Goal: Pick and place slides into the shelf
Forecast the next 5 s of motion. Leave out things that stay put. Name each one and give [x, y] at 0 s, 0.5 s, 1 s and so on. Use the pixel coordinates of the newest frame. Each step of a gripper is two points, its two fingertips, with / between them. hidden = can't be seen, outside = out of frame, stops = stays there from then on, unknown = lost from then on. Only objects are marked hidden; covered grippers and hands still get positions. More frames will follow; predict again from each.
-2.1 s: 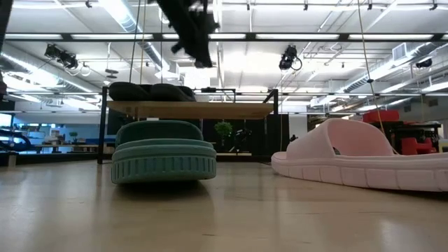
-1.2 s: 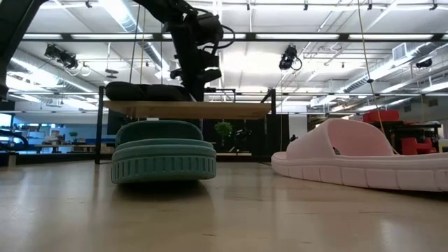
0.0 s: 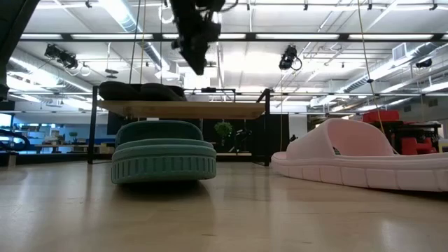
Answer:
green slide sandal: [164, 152] [164, 152] [164, 152] [164, 152] [164, 152] [152, 152] [137, 106] [181, 41] [211, 32] [208, 54] [208, 70]
robot's left gripper: [200, 75]/[202, 75] [177, 34]/[179, 29] [160, 20]/[158, 10] [173, 99]/[180, 108] [157, 99]/[161, 108] [134, 123]/[134, 136] [140, 128]/[140, 129] [200, 43]/[201, 43] [215, 27]/[216, 27] [195, 55]/[196, 55] [190, 70]/[191, 70]
robot's right gripper: outside [301, 52]/[301, 53] [311, 79]/[311, 78] stops

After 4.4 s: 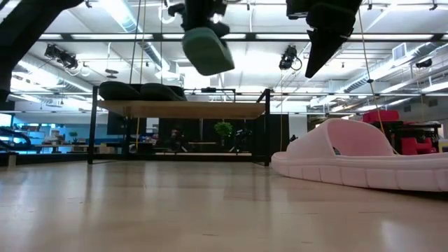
green slide sandal: [208, 51] [208, 67] [208, 82] [213, 91] [222, 90] [225, 89] [225, 89] [225, 89] [221, 87] stops
robot's left gripper: [198, 50]/[199, 51] [189, 65]/[190, 66] [194, 86]/[194, 86] [196, 91]/[203, 93] [204, 85]/[210, 87] [204, 66]/[209, 66] [195, 9]/[196, 8] outside stops
robot's right gripper: [308, 78]/[309, 77] [308, 78]/[309, 77] [308, 78]/[309, 77] [308, 78]/[309, 77] [308, 78]/[309, 77] [289, 65]/[290, 64] [256, 48]/[256, 48] [248, 89]/[248, 89] [233, 83]/[233, 83] [231, 69]/[231, 69] [249, 91]/[249, 91]

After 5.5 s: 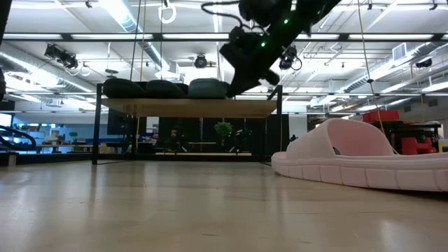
green slide sandal: [209, 89] [206, 89] [206, 89] [206, 89] [203, 89] [197, 89] [191, 90] stops
wooden shelf with black metal frame: [188, 125] [188, 125] [188, 125] [188, 125] [184, 125] [177, 125] [170, 125] stops
black slide sandal: [127, 88] [127, 88] [127, 88] [127, 88] [123, 88] [117, 88] [111, 88] stops
black slide sandal: [169, 90] [169, 90] [169, 90] [169, 90] [165, 90] [159, 90] [153, 90] stops
robot's right gripper: [228, 96]/[228, 96] [229, 89]/[229, 89] [244, 91]/[244, 91] [238, 96]/[238, 96] [222, 104]/[222, 104] [221, 94]/[221, 94] [265, 61]/[265, 61] [321, 77]/[321, 77] [346, 111]/[346, 109] [346, 124]/[350, 118] [361, 135]/[364, 128]

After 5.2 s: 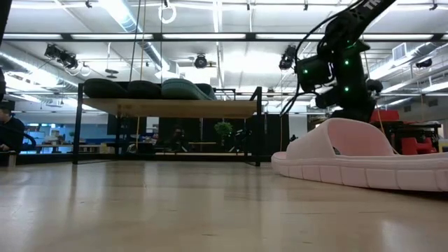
green slide sandal: hidden hidden hidden hidden hidden [286, 22] [261, 51] [240, 76] [234, 80] [230, 77] [235, 87]
robot's right gripper: [362, 137]/[366, 130] [352, 138]/[357, 131] [364, 145]/[368, 137] [358, 147]/[359, 146] [339, 126]/[340, 126] [295, 25]/[295, 25] [248, 43]/[248, 43] [241, 67]/[241, 67] [230, 79]/[231, 79] [225, 72]/[227, 70] [233, 86]/[234, 85]

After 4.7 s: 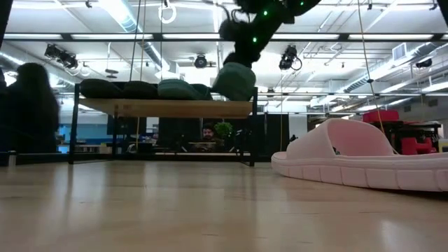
green slide sandal: [184, 90] [190, 91] [190, 91] [190, 91] [190, 91] [190, 91] [193, 91] [197, 91] [192, 90] stops
green slide sandal: [234, 82] [237, 91] stops
wooden shelf with black metal frame: [163, 125] [171, 125] [171, 125] [171, 125] [171, 125] [171, 125] [173, 125] [178, 125] [172, 125] stops
black slide sandal: [104, 88] [113, 89] [113, 89] [113, 89] [113, 89] [113, 89] [116, 89] [120, 90] [114, 89] stops
black slide sandal: [146, 90] [155, 91] [155, 91] [155, 91] [155, 91] [155, 91] [157, 92] [161, 92] [156, 91] stops
robot's left gripper: outside outside outside outside [188, 64]/[189, 64] [206, 76]/[206, 76] [217, 95]/[217, 95] [221, 98]/[221, 98] [216, 88]/[216, 88] [219, 85]/[219, 85] [220, 101]/[220, 101]
robot's right gripper: [231, 74]/[231, 74] [231, 86]/[233, 83] [228, 84]/[232, 77] [235, 50]/[241, 47] [256, 2]/[256, 2] [259, 28]/[259, 28] stops

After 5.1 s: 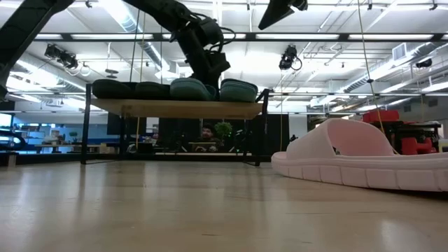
robot's left gripper: [219, 101]/[219, 101] [223, 86]/[223, 86] [220, 100]/[220, 100] [224, 86]/[224, 86] [228, 80]/[228, 80] [228, 93]/[228, 93] [226, 104]/[226, 104] [229, 109]/[229, 109] [229, 102]/[229, 102] [217, 46]/[218, 46] [219, 21]/[220, 20]
robot's right gripper: [260, 29]/[260, 29] [260, 29]/[261, 29] [260, 29]/[261, 29] [261, 30]/[261, 30] [262, 31]/[262, 31] [263, 32]/[264, 32] [264, 33]/[264, 33] [266, 34]/[266, 34] [266, 36]/[267, 36] [248, 52]/[248, 52] [236, 89]/[236, 89]

